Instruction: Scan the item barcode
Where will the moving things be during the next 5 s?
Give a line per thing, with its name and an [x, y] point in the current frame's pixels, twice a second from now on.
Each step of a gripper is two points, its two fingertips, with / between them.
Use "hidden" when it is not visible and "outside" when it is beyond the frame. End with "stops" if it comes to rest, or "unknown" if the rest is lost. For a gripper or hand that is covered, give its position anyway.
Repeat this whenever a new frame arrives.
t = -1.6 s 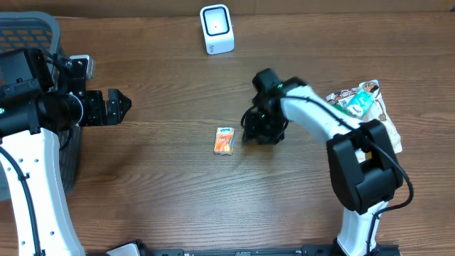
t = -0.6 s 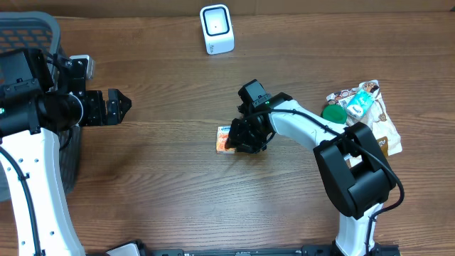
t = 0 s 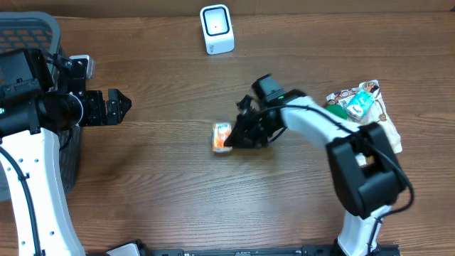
small orange packet: [222, 137] [234, 95] [235, 71] [224, 88] [238, 40] [243, 4] [233, 9] [225, 18] [222, 20] hidden hidden
robot's right gripper: [227, 143]/[228, 143] [244, 96]/[244, 96] [246, 76]/[246, 76] [222, 100]/[222, 100] [259, 63]/[259, 63] outside [241, 16]/[241, 16] [233, 25]/[233, 25] [229, 25]/[229, 24] [232, 28]/[232, 28] [284, 42]/[284, 42]

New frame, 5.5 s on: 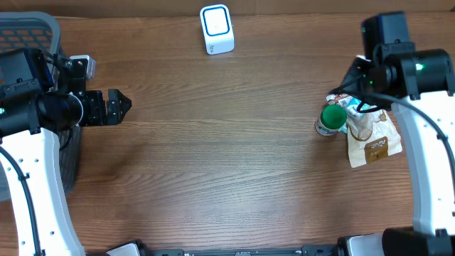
robot's left gripper: [88, 105]/[126, 104] [88, 105]/[126, 104] [88, 105]/[126, 104] [88, 105]/[126, 104] [88, 105]/[126, 104] [88, 105]/[126, 104] [88, 105]/[126, 104] [88, 105]/[126, 104] [88, 105]/[126, 104] [88, 105]/[126, 104] [96, 100]/[137, 105]
robot's right gripper: [360, 91]/[360, 91] [349, 112]/[366, 124] [336, 103]/[362, 115] [336, 133]/[377, 133] [345, 169]/[389, 171] [350, 133]/[396, 131] [327, 137]/[366, 132] [319, 144]/[355, 140] stops

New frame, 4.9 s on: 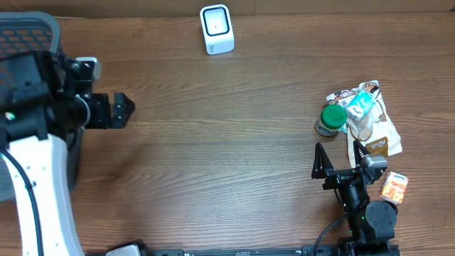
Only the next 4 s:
robot's left gripper: [91, 105]/[130, 106] [117, 104]/[159, 117] [131, 142]/[169, 152] stops

